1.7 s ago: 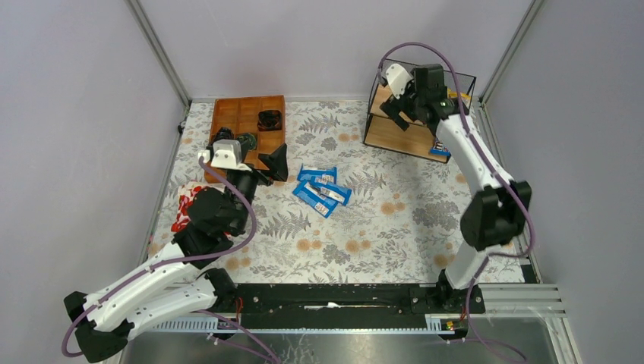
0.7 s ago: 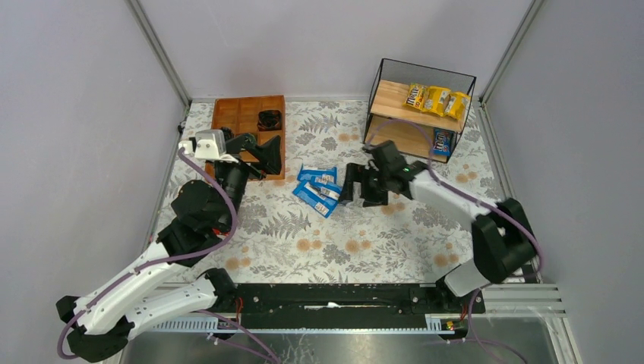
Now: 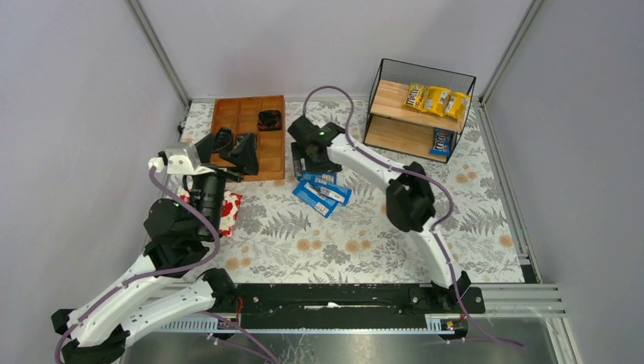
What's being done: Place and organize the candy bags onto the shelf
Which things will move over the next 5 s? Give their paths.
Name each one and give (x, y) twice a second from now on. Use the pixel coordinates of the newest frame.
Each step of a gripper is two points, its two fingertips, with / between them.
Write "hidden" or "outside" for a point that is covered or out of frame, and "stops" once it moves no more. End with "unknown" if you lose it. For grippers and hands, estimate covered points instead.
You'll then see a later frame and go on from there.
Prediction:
blue candy bag: (330, 190) (332, 192) (333, 194) hidden hidden hidden hidden (360, 209) (360, 209) hidden hidden
robot's left gripper: (213, 134)/(251, 133) (215, 142)/(252, 140) (219, 141)/(256, 140) (225, 141)/(262, 140) (233, 141)/(269, 141) (229, 142)/(266, 141) (223, 142)/(259, 140) (222, 142)/(257, 140) (222, 142)/(257, 140) (225, 143)/(260, 141) (227, 144)/(262, 142)
robot's right gripper: (304, 177)/(330, 173) (311, 183)/(334, 175) (318, 183)/(331, 175) (342, 205)/(346, 200) (355, 224)/(370, 205) (337, 229)/(355, 214) (349, 225)/(359, 213) (354, 220)/(361, 212) (357, 219)/(359, 217) (371, 213)/(372, 212) (371, 204)/(372, 203)

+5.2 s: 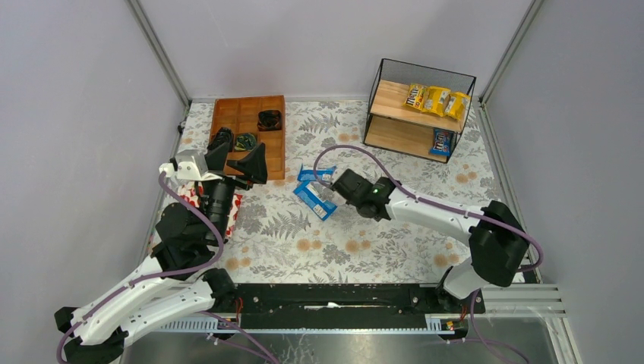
robot's left gripper: (228, 144)/(262, 143) (228, 144)/(262, 143) (232, 144)/(268, 144) (235, 144)/(271, 144) (235, 144)/(271, 144) (236, 144)/(271, 144) (239, 144)/(275, 145) (241, 144)/(277, 145) (243, 144)/(278, 145) (239, 144)/(274, 145) (231, 145)/(267, 144)
robot's right gripper: (379, 197)/(380, 196) (397, 165)/(397, 164) (403, 151)/(404, 150) (405, 142)/(405, 141) (409, 146)/(410, 144) (410, 155)/(410, 152) (414, 153)/(415, 149) (416, 146)/(417, 140) (415, 153)/(418, 139) (379, 169)/(389, 145) (353, 179)/(378, 167)

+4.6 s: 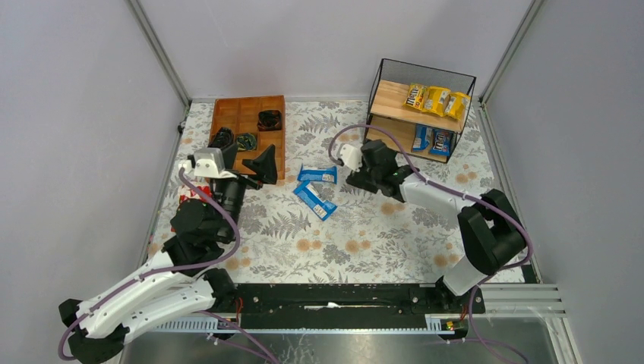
blue candy bag: (315, 200) (315, 200) (315, 200) (315, 200) (318, 197) (322, 196) (325, 192) (331, 190) (343, 187) (349, 186) (350, 184)
robot's left gripper: (237, 144)/(272, 144) (232, 145)/(268, 144) (232, 145)/(268, 144) (225, 145)/(260, 144) (223, 146)/(259, 145) (224, 146)/(259, 145) (214, 147)/(249, 144) (211, 147)/(245, 143) (212, 147)/(247, 142) (217, 146)/(252, 143) (221, 146)/(256, 143)
robot's right gripper: (370, 177)/(382, 153) (356, 181)/(383, 173) (326, 172)/(352, 174) (282, 193)/(306, 194) (290, 212)/(315, 211) (319, 196)/(345, 194) (295, 202)/(315, 191) (303, 199)/(317, 185) (329, 201)/(335, 193) (348, 207)/(354, 197) (346, 204)/(349, 193)

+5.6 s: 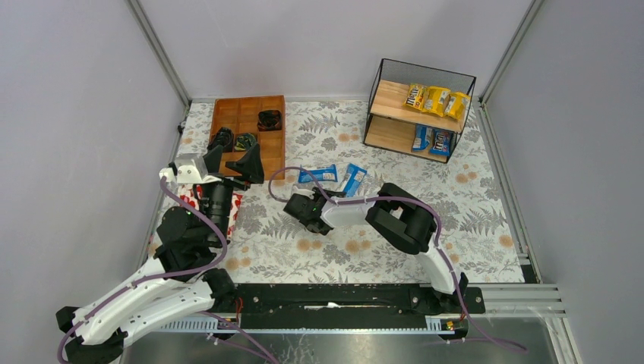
blue candy bag: (351, 182) (350, 185) (349, 188) hidden (396, 148) (399, 137) (399, 139) (403, 137) stops
robot's left gripper: (221, 146)/(256, 143) (221, 146)/(256, 143) (224, 146)/(259, 143) (227, 146)/(262, 144) (230, 146)/(265, 144) (232, 145)/(268, 144) (233, 145)/(268, 144) stops
robot's right gripper: (343, 199)/(344, 193) (346, 197)/(346, 197) (364, 183)/(364, 183) (395, 153)/(395, 153) (397, 137)/(397, 137) (401, 127)/(401, 127) (397, 135)/(397, 135) (400, 144)/(400, 144) (402, 144)/(402, 144) (402, 147)/(403, 144) (390, 157)/(397, 142)

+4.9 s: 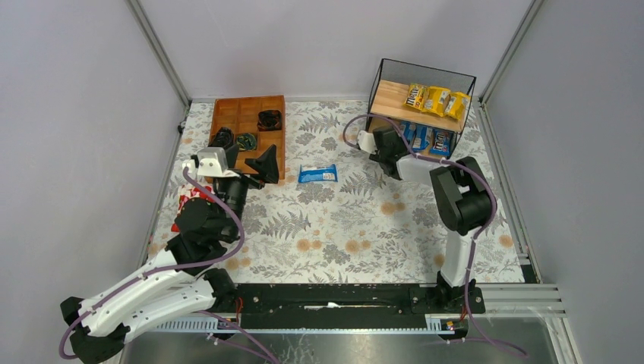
blue candy bag: (318, 175) (318, 175) (318, 175) (318, 175) (318, 175) (318, 175) (333, 182) (356, 199) (363, 204) (370, 203) (378, 201)
robot's left gripper: (238, 145)/(273, 144) (233, 146)/(268, 145) (233, 146)/(268, 145) (234, 147)/(269, 147) (228, 146)/(263, 145) (228, 147)/(263, 145) (229, 146)/(264, 145) (231, 146)/(266, 146) (230, 146)/(264, 146) (223, 147)/(257, 145) (222, 147)/(256, 145)
robot's right gripper: (397, 154)/(403, 140) (363, 176)/(384, 161) (355, 180)/(381, 175) (314, 170)/(339, 172) (293, 170)/(304, 170) (301, 173)/(307, 172) (314, 187)/(322, 183) (346, 212)/(361, 205) (339, 204)/(352, 198) (351, 208)/(356, 203) (357, 205)/(358, 204)

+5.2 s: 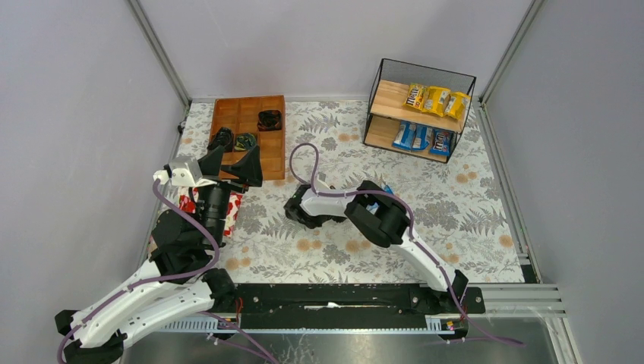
blue candy bag: (379, 200) (378, 200) hidden hidden hidden (366, 202) (368, 200) (368, 198) (369, 196) (372, 191) (373, 182)
robot's right gripper: (362, 205)/(362, 205) (370, 200)/(370, 200) (366, 176)/(366, 176) (356, 159)/(356, 159) (349, 200)/(349, 200) (352, 205)/(356, 203) (350, 217)/(366, 201) (356, 210)/(366, 195) (371, 204)/(375, 196) (369, 198)/(371, 194) (373, 179)/(374, 177)

